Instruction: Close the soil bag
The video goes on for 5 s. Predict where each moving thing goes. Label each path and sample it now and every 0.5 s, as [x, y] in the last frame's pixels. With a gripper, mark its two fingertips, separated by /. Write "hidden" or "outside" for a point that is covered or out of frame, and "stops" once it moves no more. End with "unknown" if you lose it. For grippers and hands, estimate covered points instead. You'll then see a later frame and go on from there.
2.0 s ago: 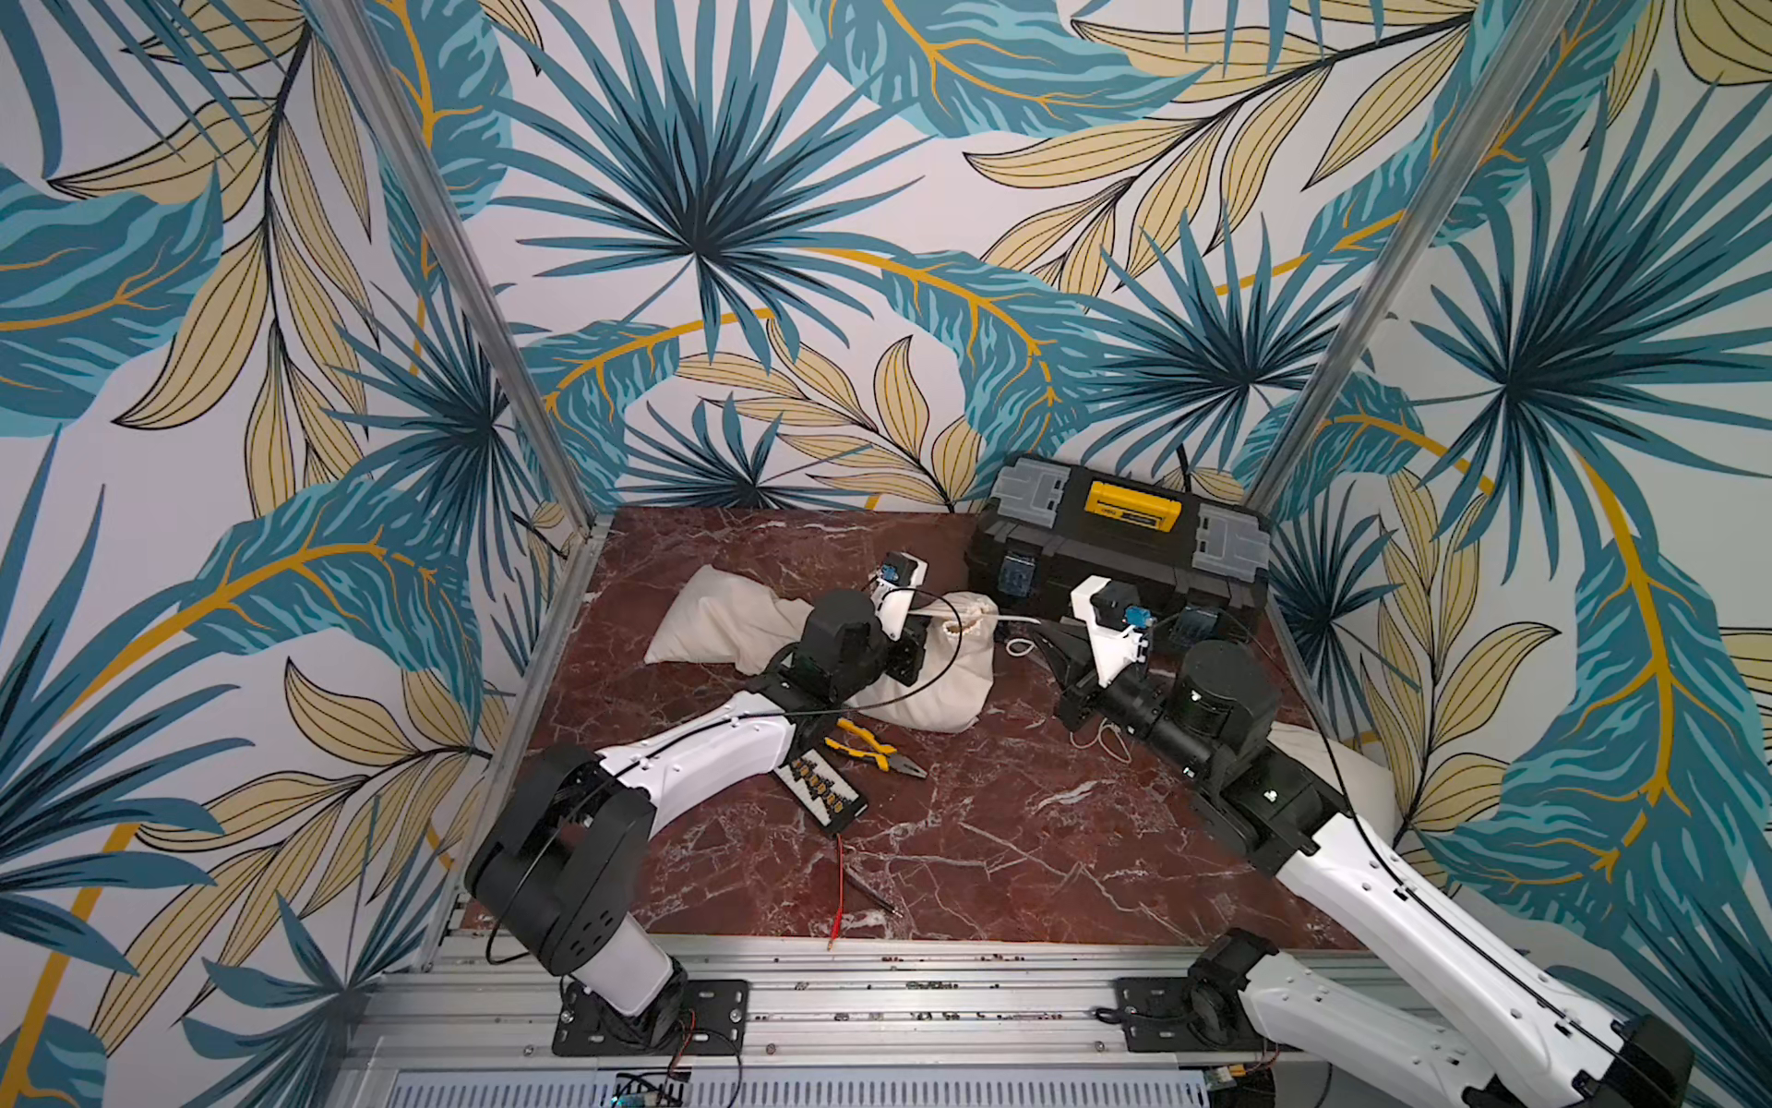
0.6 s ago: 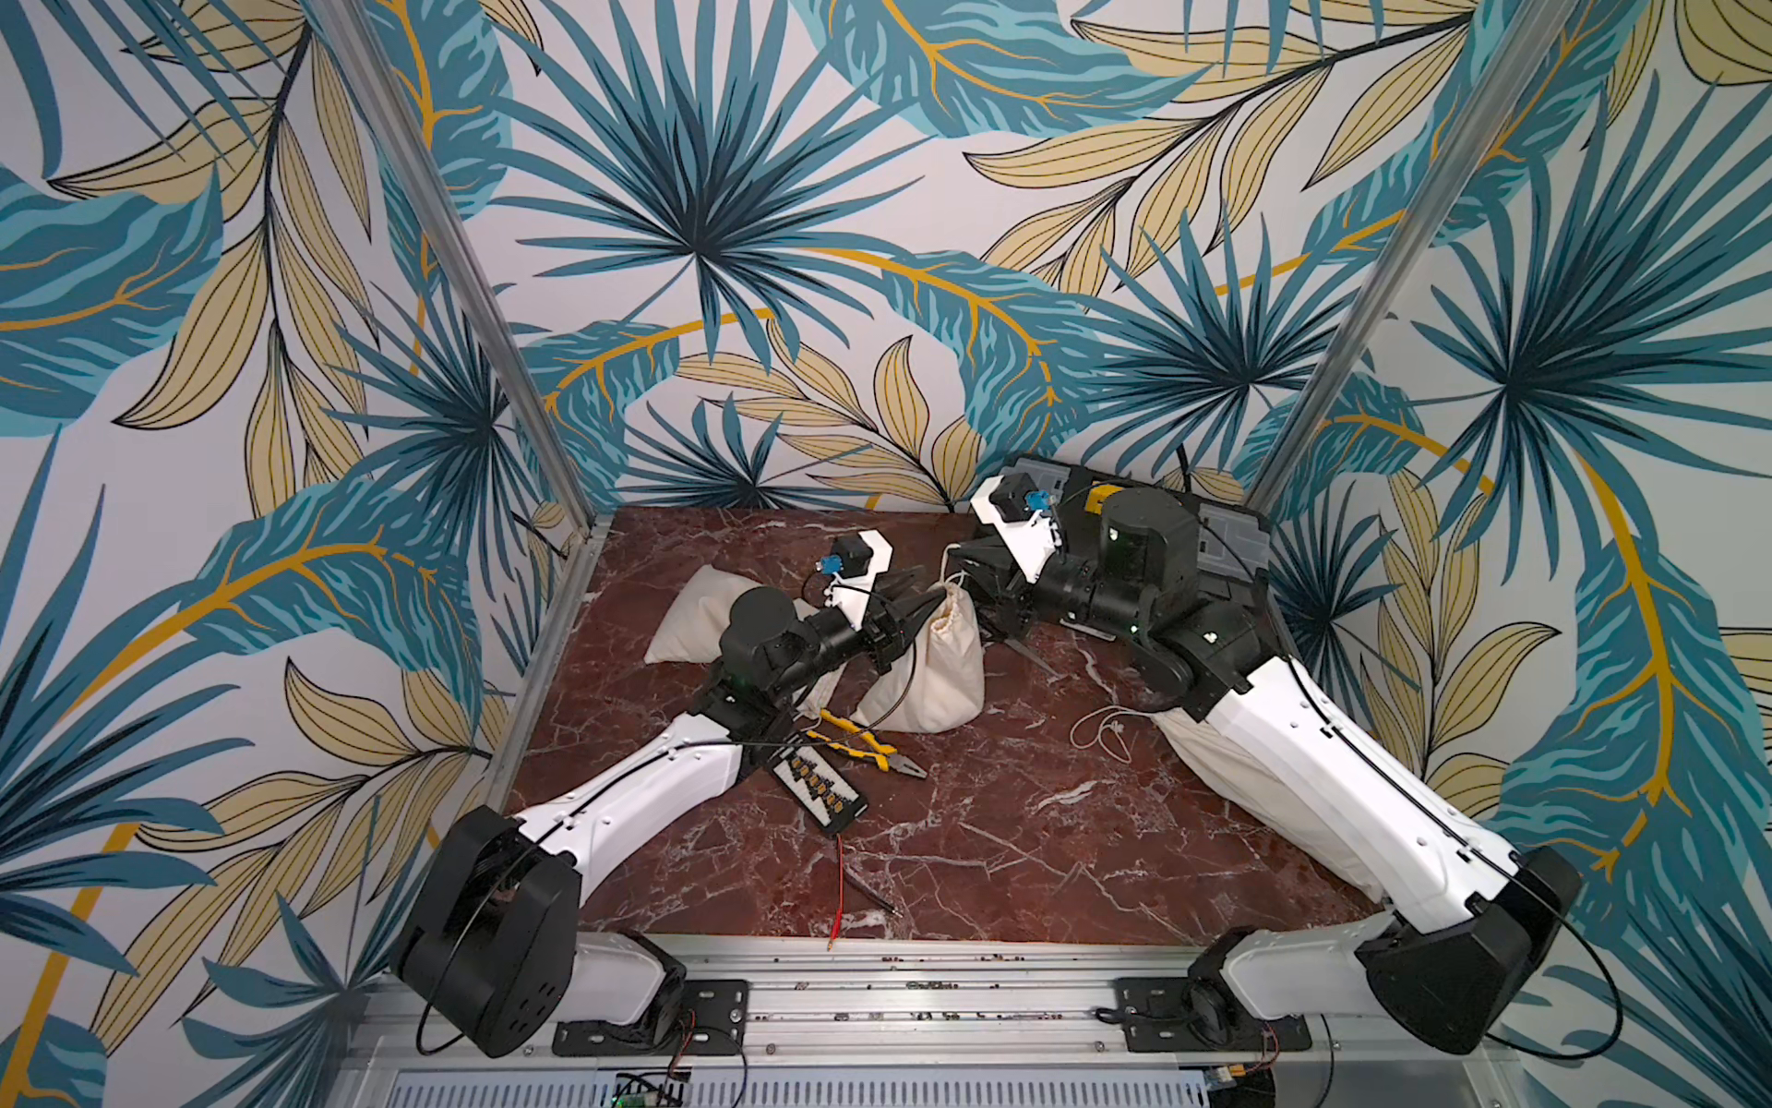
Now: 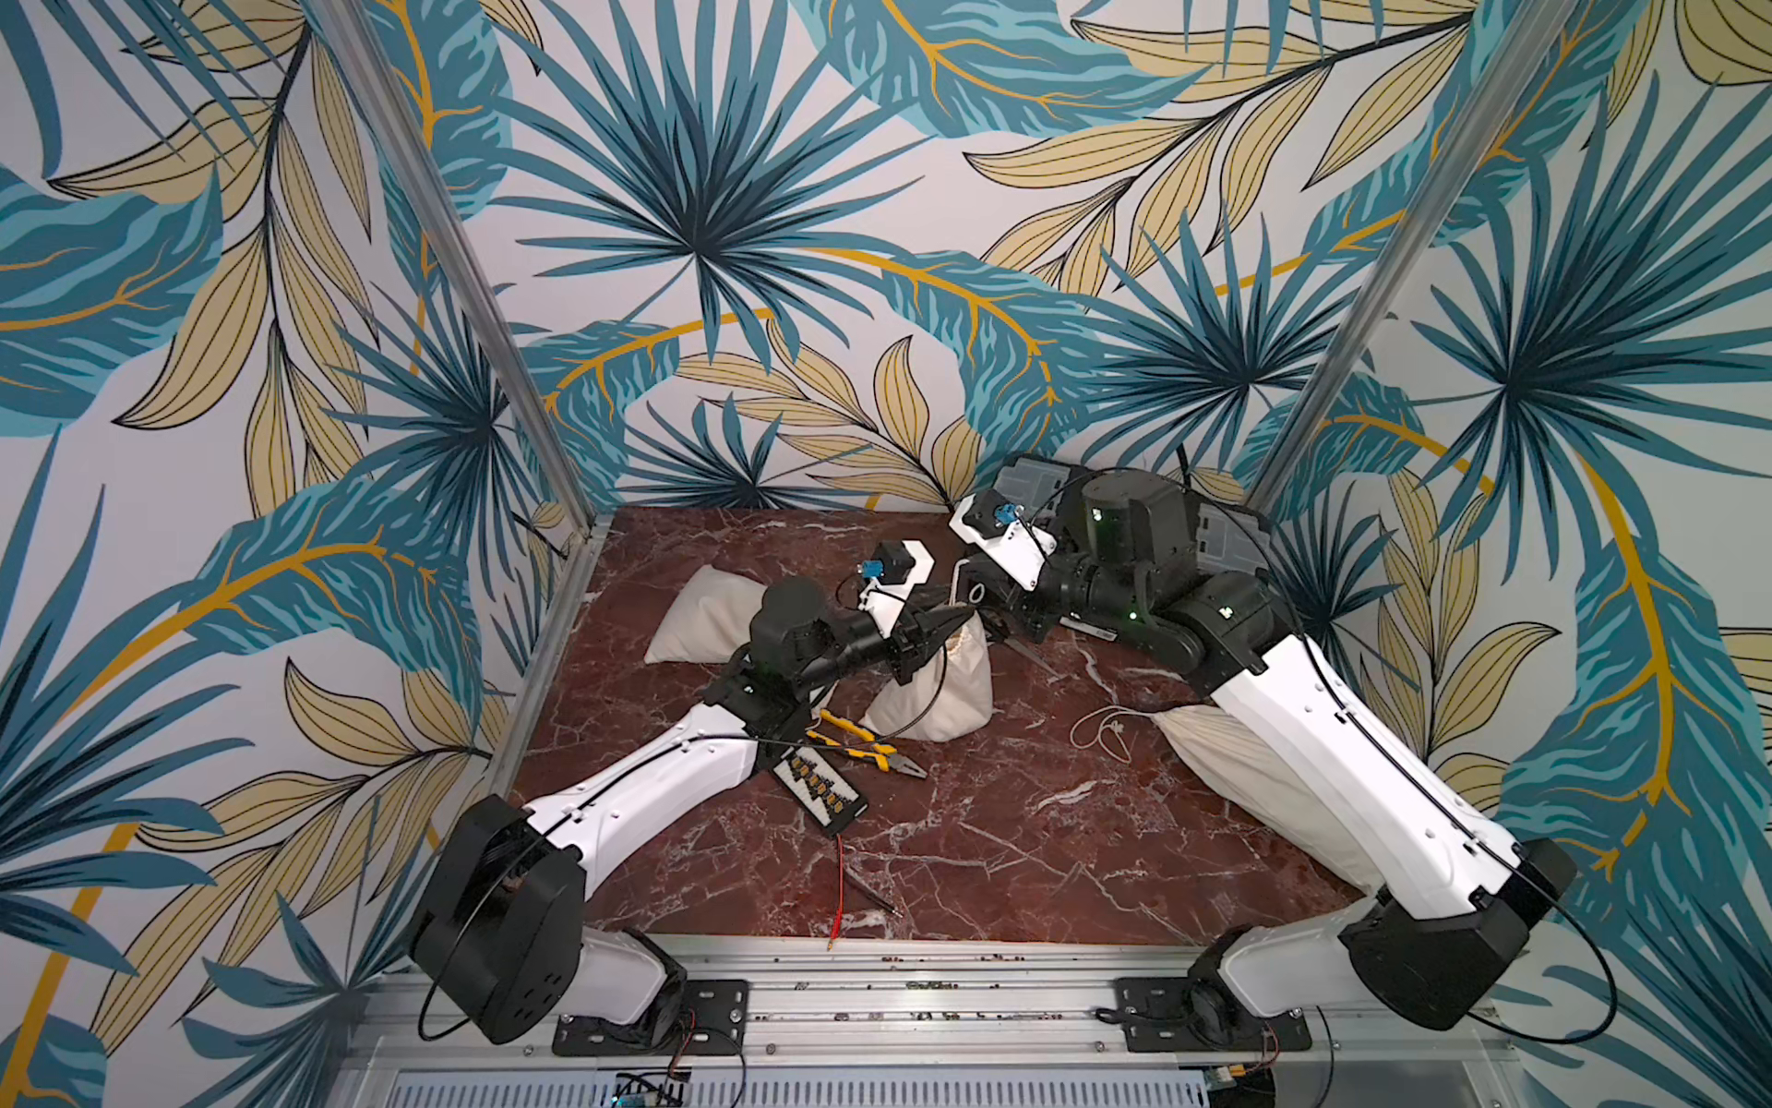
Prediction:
cream drawstring soil bag: [939, 681] [951, 677] [964, 671] [948, 661] [933, 684] [938, 688] [941, 687] [941, 687] [964, 687] [975, 696] [964, 666]
robot's left gripper: [958, 590]/[972, 610] [983, 586]/[984, 587] [988, 572]/[998, 578] [975, 559]/[983, 564] [940, 628]/[960, 648] [985, 599]/[1005, 634] [1008, 617]/[1017, 637] [1010, 624]/[1011, 625] [1035, 612]/[1037, 615] [1063, 618]/[1070, 625] [985, 640]/[994, 647]
robot's right gripper: [965, 567]/[966, 566] [987, 575]/[988, 574] [1053, 575]/[1054, 574] [1077, 595]/[1079, 593] [1026, 598]/[1027, 597] [1028, 571]/[1030, 570] [1028, 575]/[1030, 574] [1031, 574]/[1032, 573] [1090, 617]/[1091, 616] [1150, 647]/[1151, 646] [1171, 657]/[1173, 657]

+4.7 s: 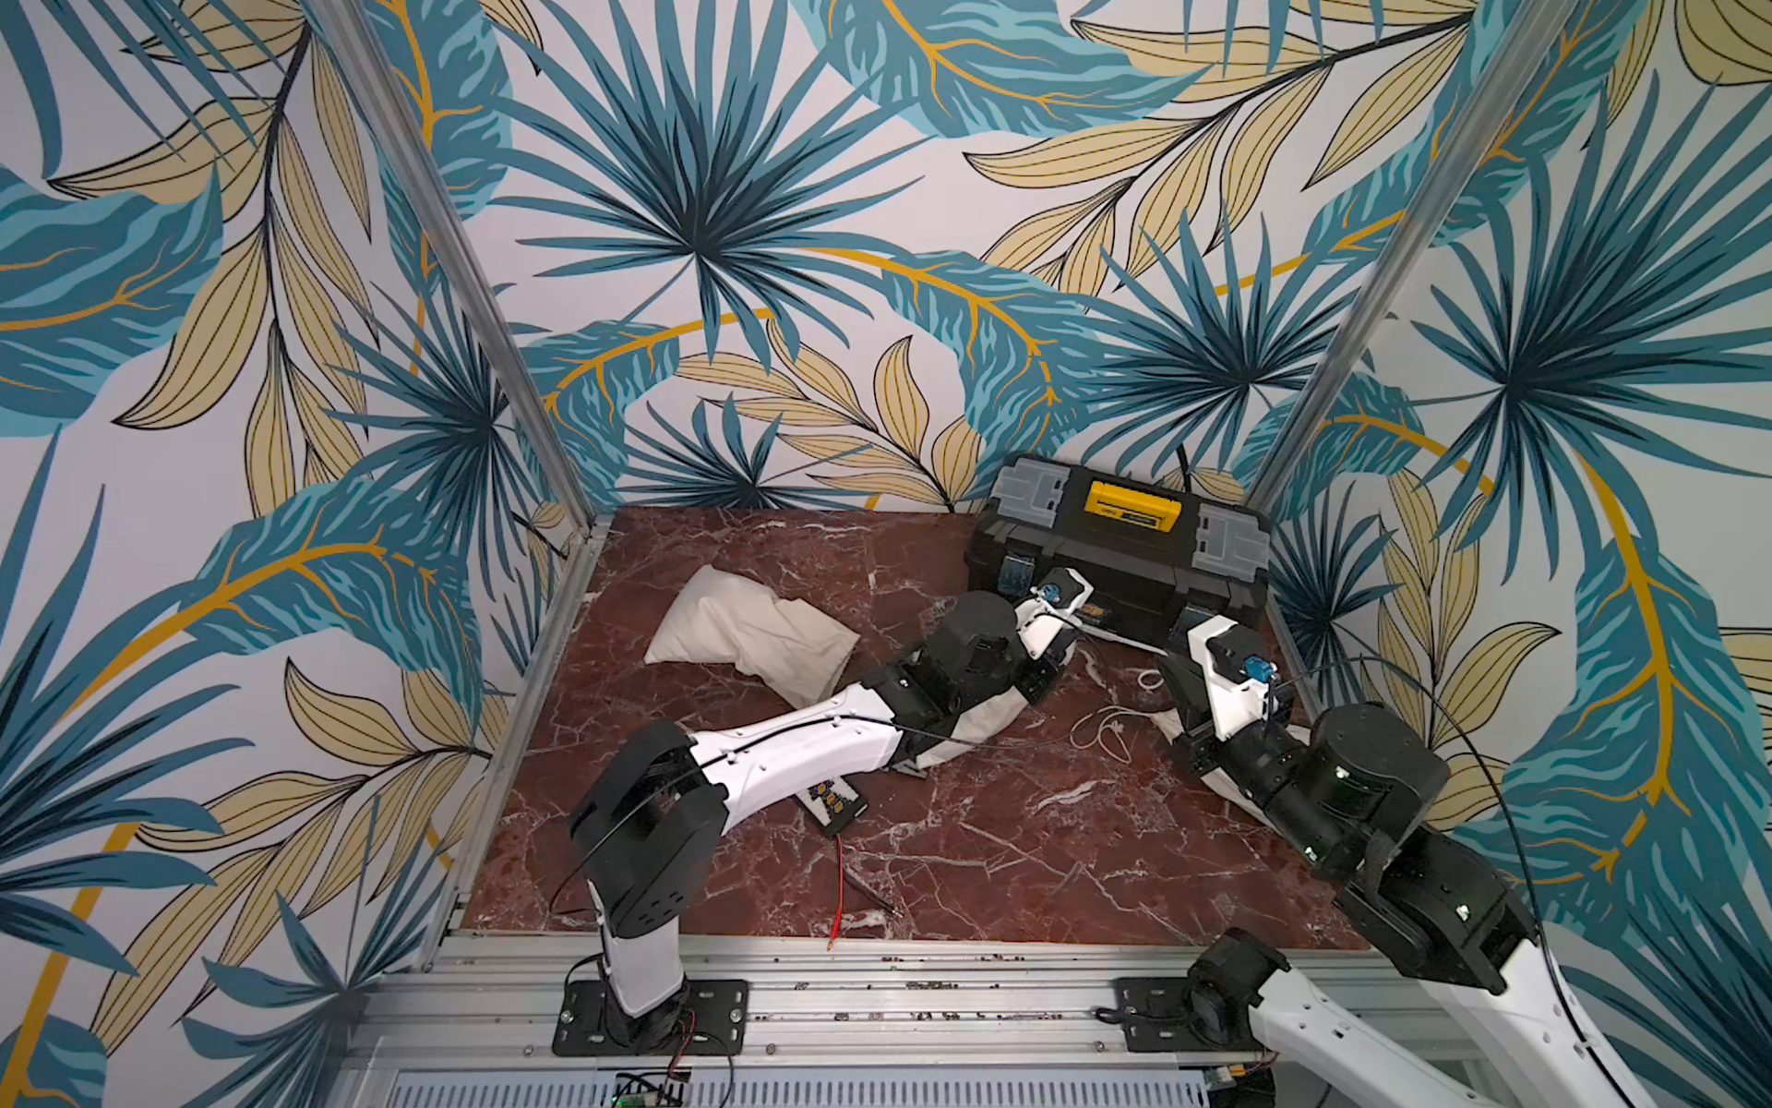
cream drawstring soil bag: [977, 701] [954, 643] [892, 642] [894, 670] [895, 670] [907, 669] [963, 690] [951, 653] [953, 651] [1015, 686] [1033, 707]
robot's left gripper: [1058, 625]/[1068, 634] [969, 629]/[971, 630] [870, 632]/[888, 641] [960, 632]/[987, 668] [1009, 636]/[1018, 651] [1010, 628]/[1018, 635] [998, 629]/[1009, 637] [947, 635]/[952, 637] [943, 639]/[947, 641] [932, 633]/[984, 658] [706, 633]/[772, 617]
robot's right gripper: [1162, 654]/[1164, 653] [1165, 659]/[1167, 658] [1061, 636]/[1062, 635] [1042, 604]/[1043, 603] [1041, 610]/[1043, 609] [1096, 655]/[1097, 654] [1163, 670]/[1164, 669] [1153, 678]/[1154, 677] [1145, 652]/[1146, 651] [1122, 625]/[1170, 621] [968, 673]/[1010, 661]

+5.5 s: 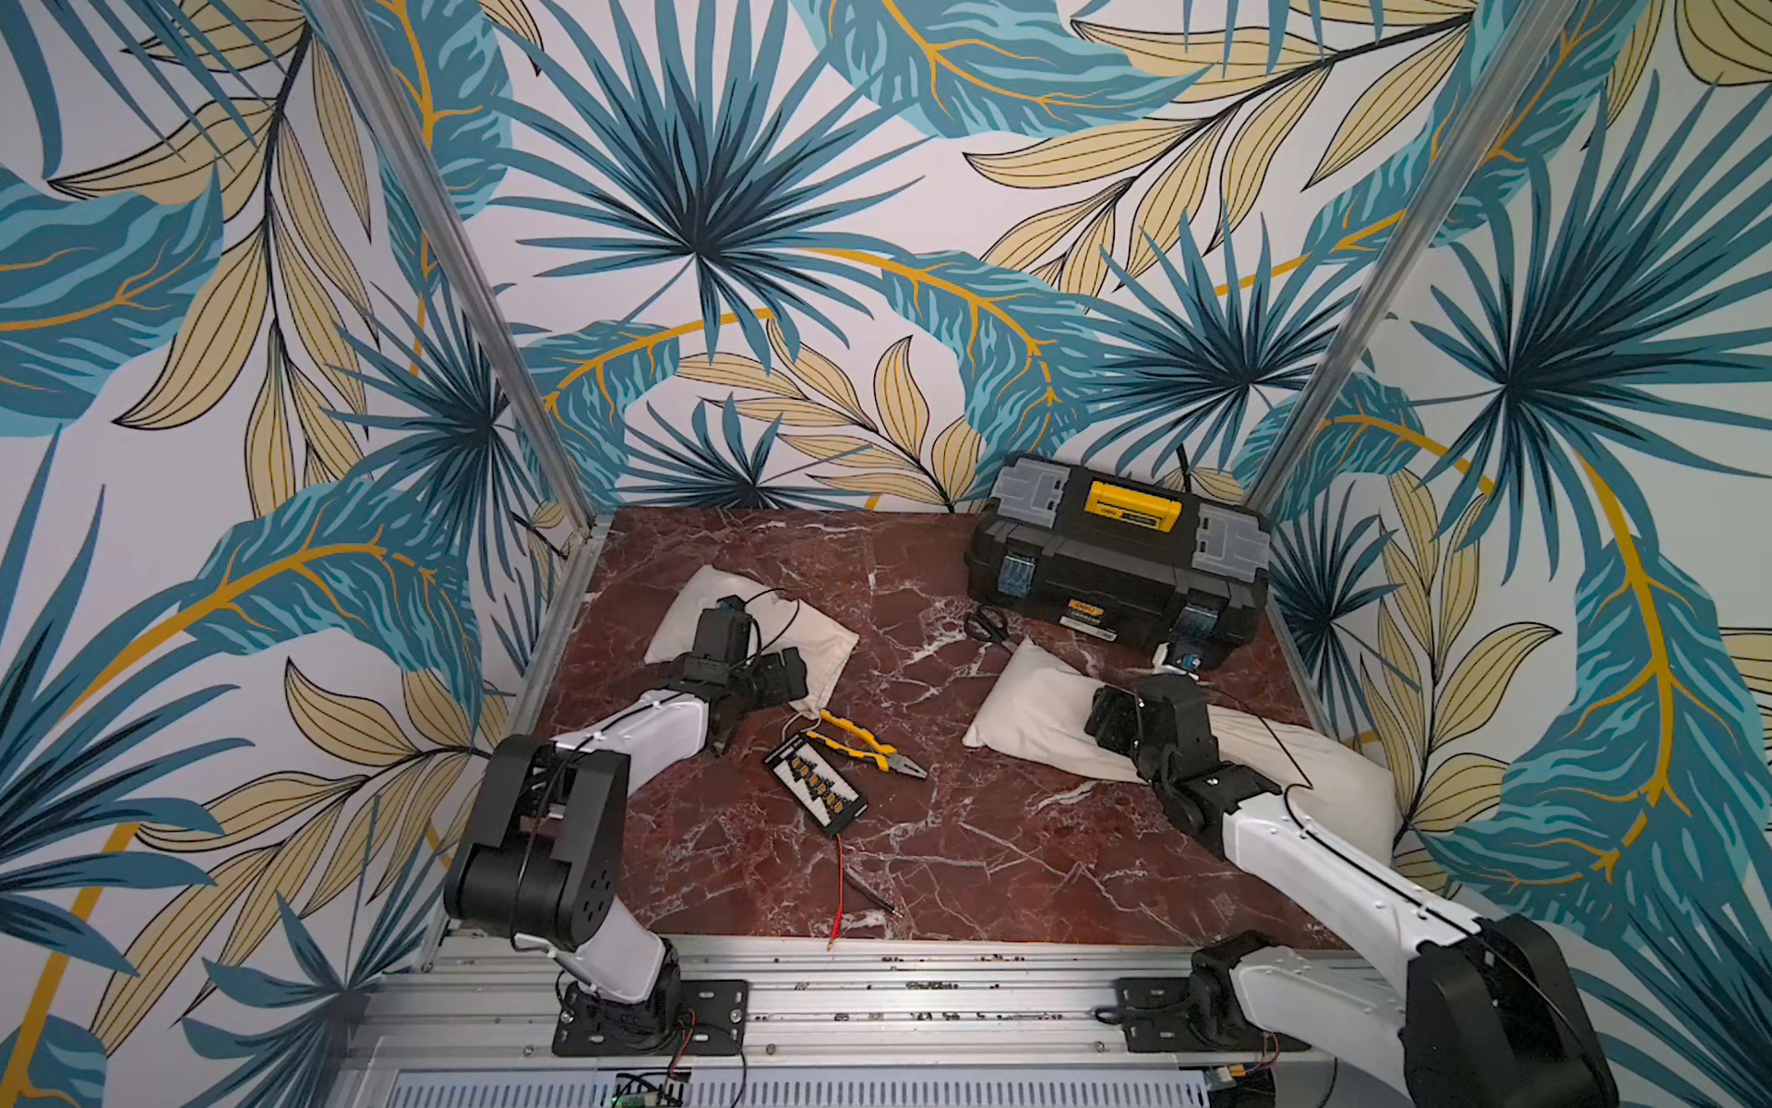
cream drawstring soil bag: [753, 634] [756, 629] [850, 607] [856, 604] [866, 609] [941, 576] [986, 615] [983, 637] [986, 640] [983, 650] [954, 655]
robot's left gripper: [750, 682]/[806, 668] [836, 657]/[839, 656] [907, 601]/[909, 601] [913, 595]/[916, 594] [910, 583]/[913, 581] [922, 512]/[931, 509] [924, 568]/[950, 577] [1000, 577]/[1035, 621] [1027, 570]/[1042, 588] [1028, 589]/[1040, 598] [993, 586]/[995, 587]
robot's right gripper: [1100, 691]/[1150, 710] [1059, 670]/[1104, 680] [948, 649]/[986, 641] [906, 649]/[938, 639] [925, 629]/[925, 628] [977, 474]/[978, 474] [1014, 515]/[1016, 514] [1030, 545]/[1032, 544] [1035, 558]/[1036, 557] [1074, 565]/[1076, 564] [1169, 616]/[1171, 615]

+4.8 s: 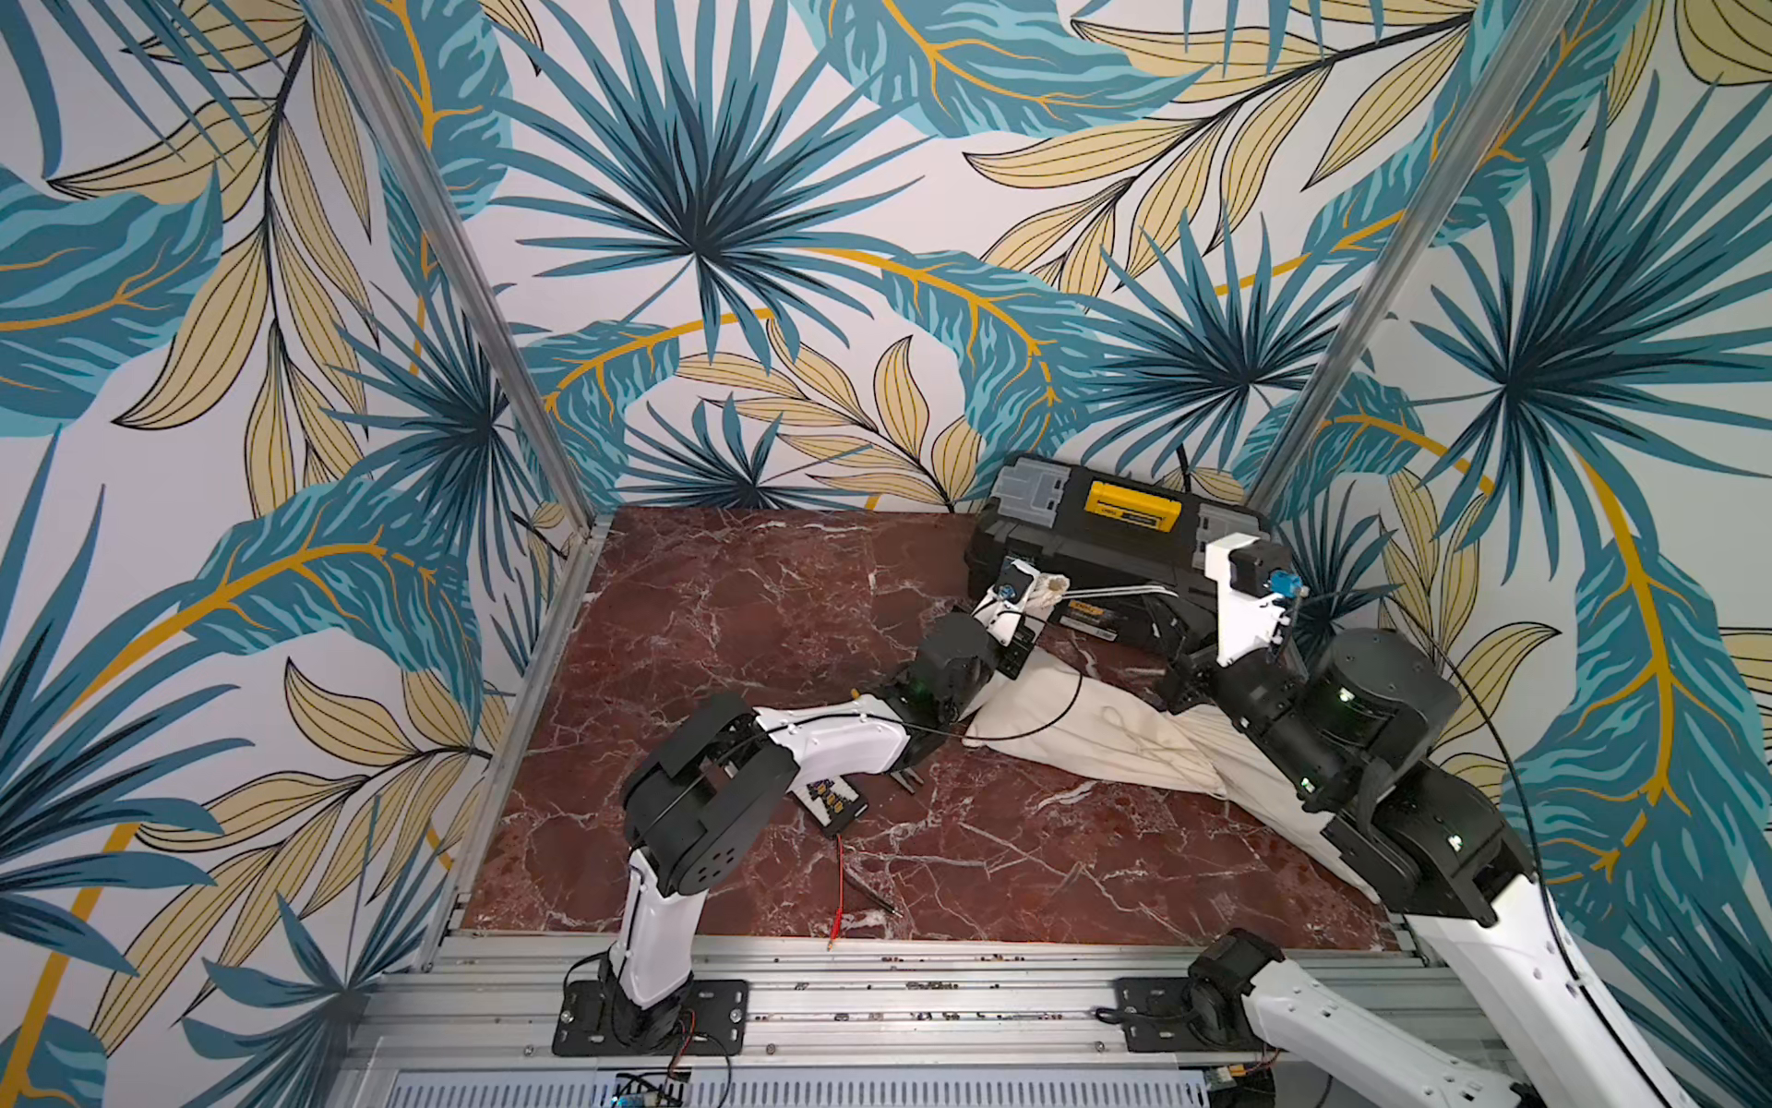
cream drawstring soil bag: [975, 659] [923, 649] [921, 672] [951, 689] [940, 690] [945, 687] [956, 683] [967, 679] [953, 655] [884, 646] [832, 654]
robot's left gripper: [1020, 593]/[1024, 595] [907, 577]/[909, 578] [960, 611]/[988, 638] [1054, 602]/[1067, 622] [987, 612]/[1011, 637] [1050, 607]/[1076, 652] [1054, 624]/[1054, 624] [1048, 606]/[1057, 615] [990, 611]/[991, 612] [883, 550]/[886, 552] [837, 619]/[874, 646]
robot's right gripper: [1150, 587]/[1151, 586] [1107, 603]/[1109, 603] [1057, 538]/[1058, 538] [1067, 548]/[1068, 547] [1079, 556]/[1080, 555] [1075, 557]/[1077, 556] [1118, 584]/[1120, 583] [1179, 621]/[1180, 620] [1217, 643]/[1219, 643] [1125, 634]/[1127, 633] [1061, 611]/[1062, 611]

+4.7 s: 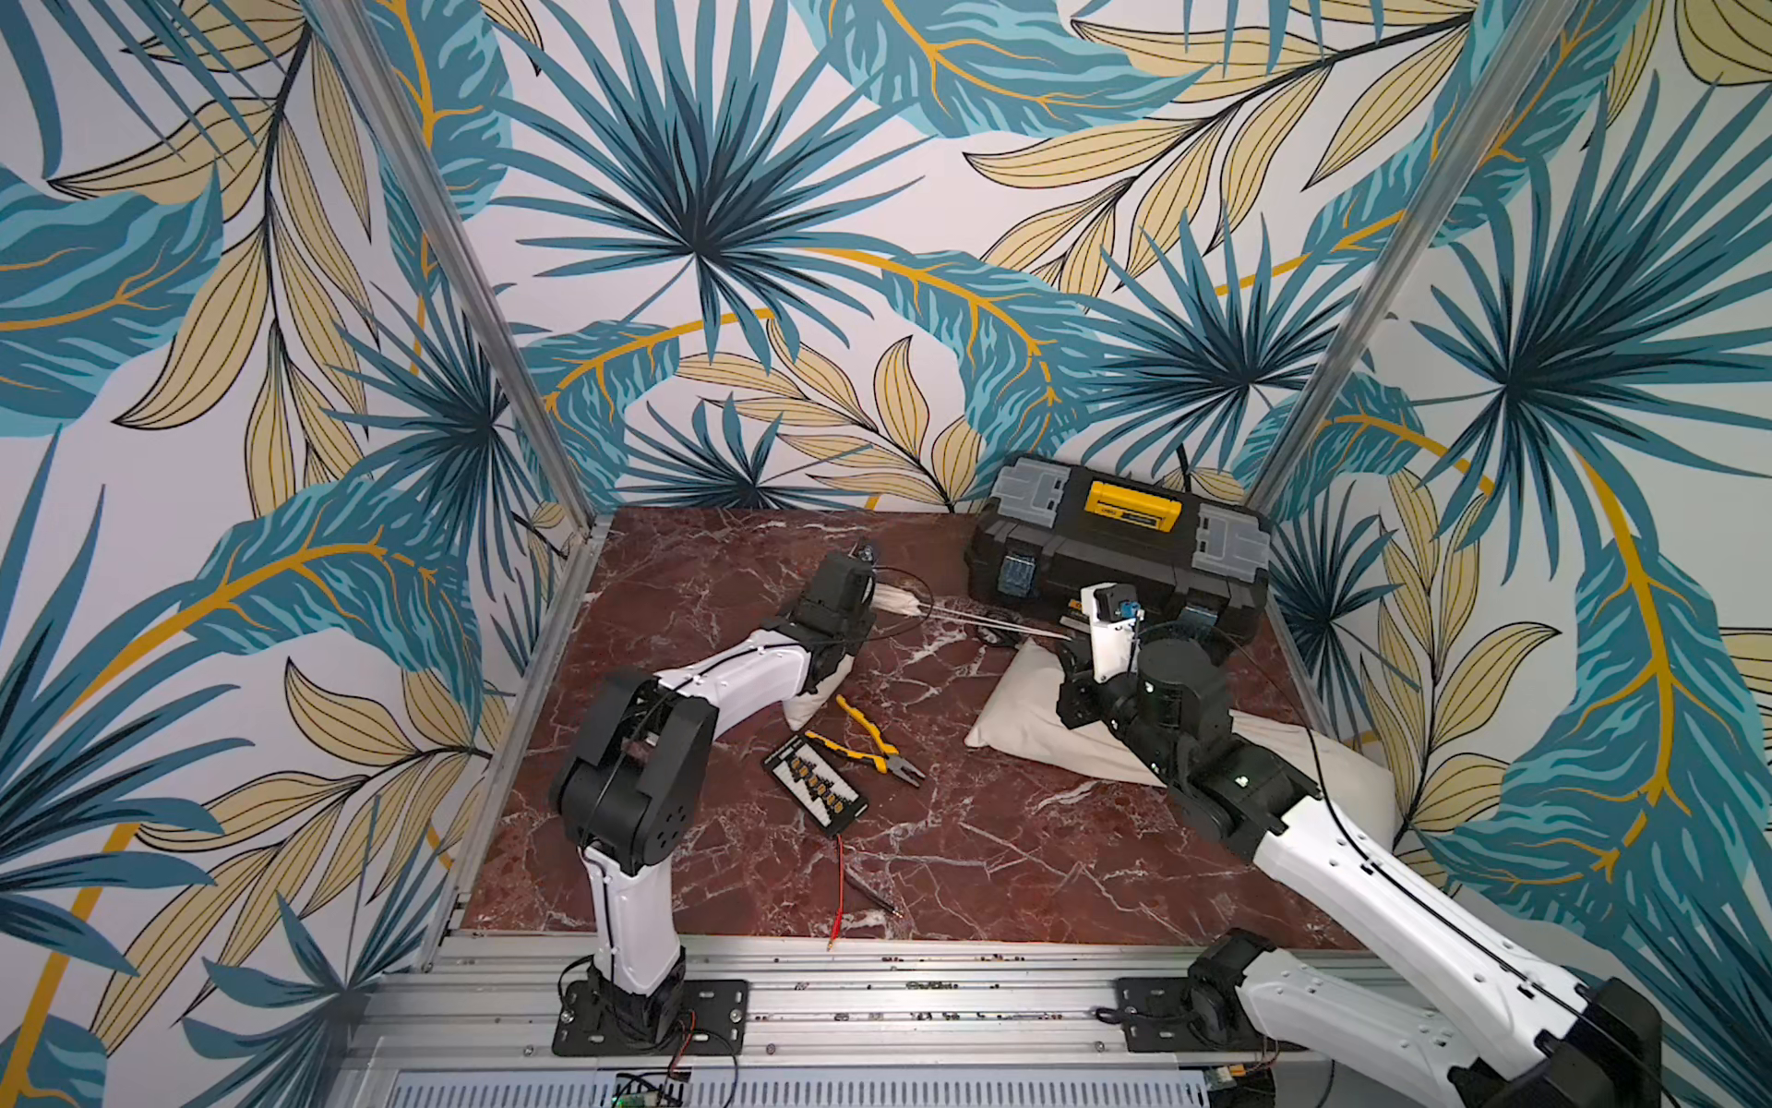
cream drawstring soil bag: [833, 651] [831, 657] [833, 659] [849, 657] [880, 659] [874, 656] [845, 658] [857, 662] [868, 667] stops
robot's left gripper: [829, 597]/[846, 605] [903, 627]/[940, 673] [970, 627]/[984, 655] [967, 613]/[969, 616] [983, 608]/[987, 617] [908, 612]/[911, 616] [851, 618]/[869, 636] [976, 653]/[989, 698] [1002, 664]/[1004, 674] stops
robot's right gripper: [1060, 639]/[1061, 638] [1059, 607]/[1061, 607] [1054, 609]/[1056, 609] [1079, 629]/[1081, 629] [1126, 656]/[1127, 655] [1140, 663]/[1142, 663] [1100, 641]/[1102, 641] [1088, 627]/[1090, 626] [1095, 625]/[1097, 625] [1107, 640]/[1109, 640] [1108, 633]/[1109, 632]

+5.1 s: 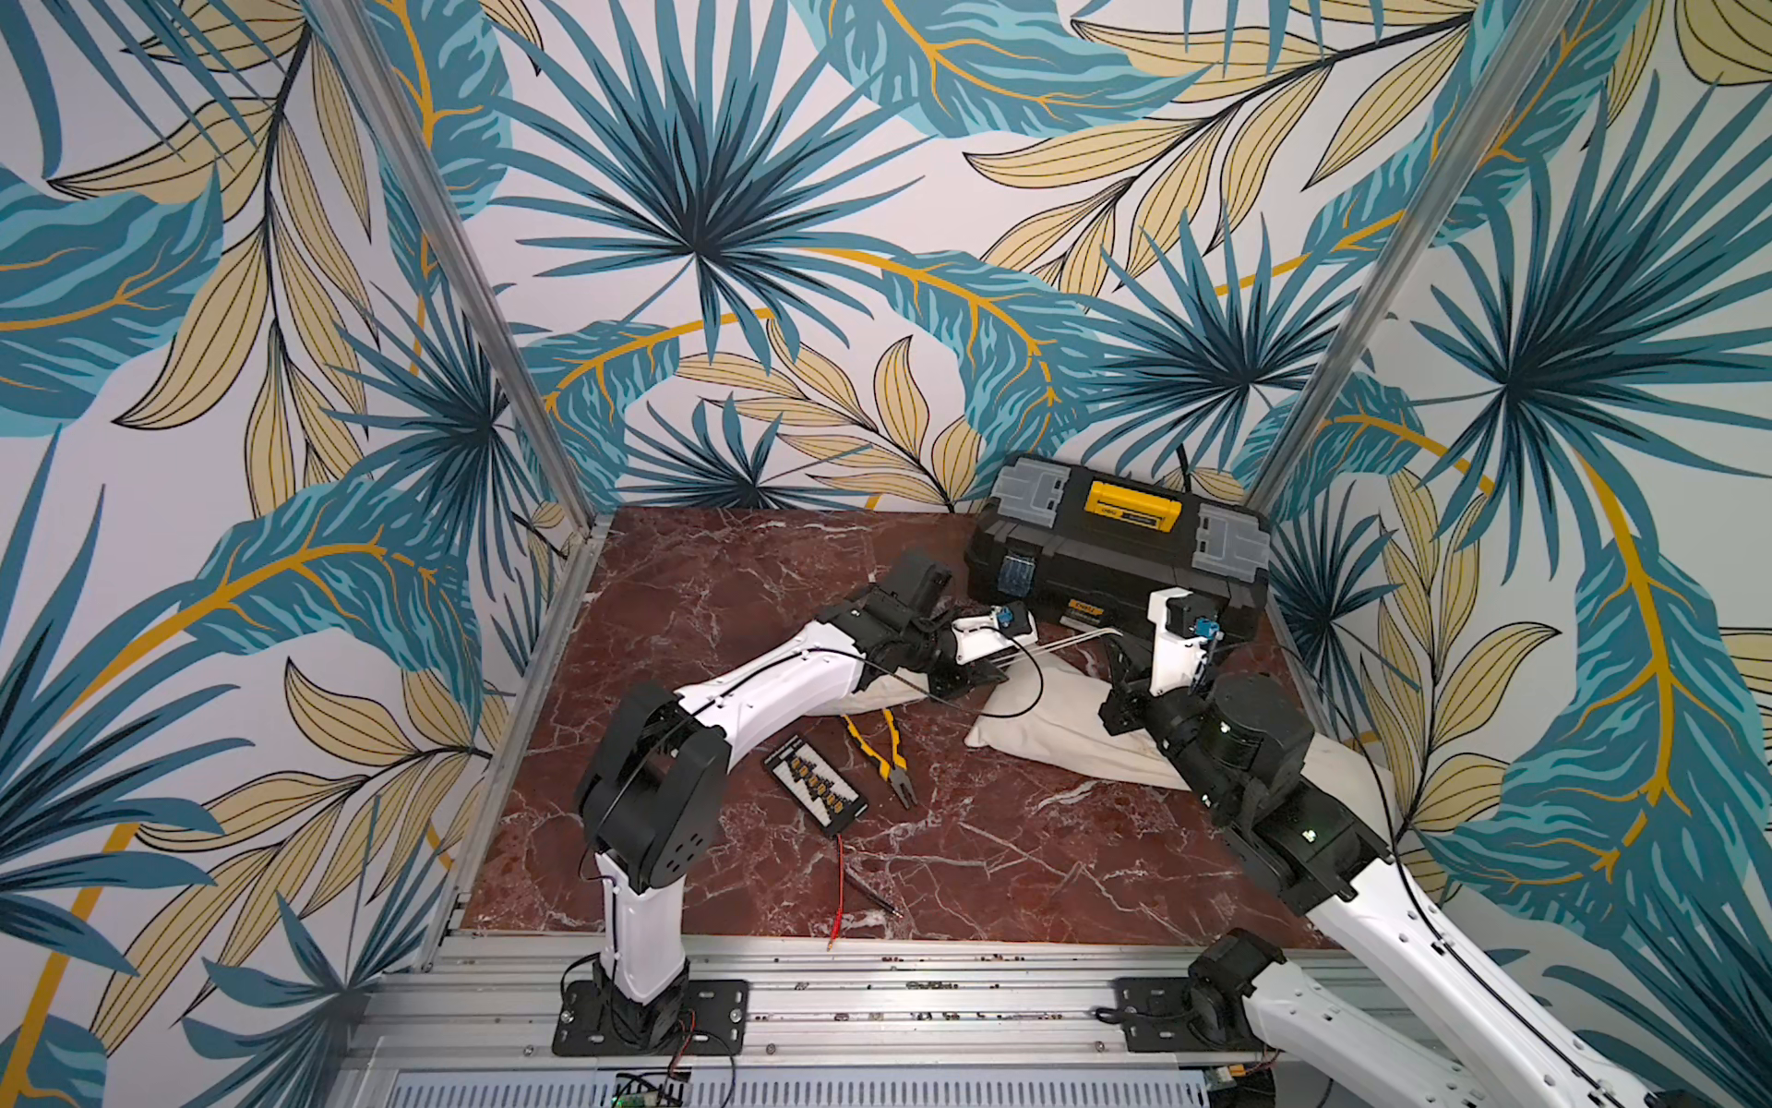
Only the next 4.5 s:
cream drawstring soil bag: [878, 670] [878, 670] [888, 668] [893, 665] [867, 666] [834, 673] stops
robot's left gripper: [1004, 666]/[1007, 681] [998, 666]/[999, 668] [1015, 660]/[1016, 664] [920, 639]/[924, 646] [887, 622]/[891, 626] [839, 637]/[879, 673] [813, 601]/[874, 629] [656, 654]/[727, 646] [677, 694]/[745, 699] [668, 648]/[736, 651]
robot's right gripper: [1107, 631]/[1109, 631] [1112, 643]/[1114, 643] [1152, 693]/[1154, 693] [1165, 692]/[1167, 691] [1139, 682]/[1140, 682] [1076, 673]/[1077, 673] [1096, 666]/[1164, 672] [1243, 691]/[1315, 735] [1205, 677]/[1280, 703] [1173, 645]/[1245, 657]

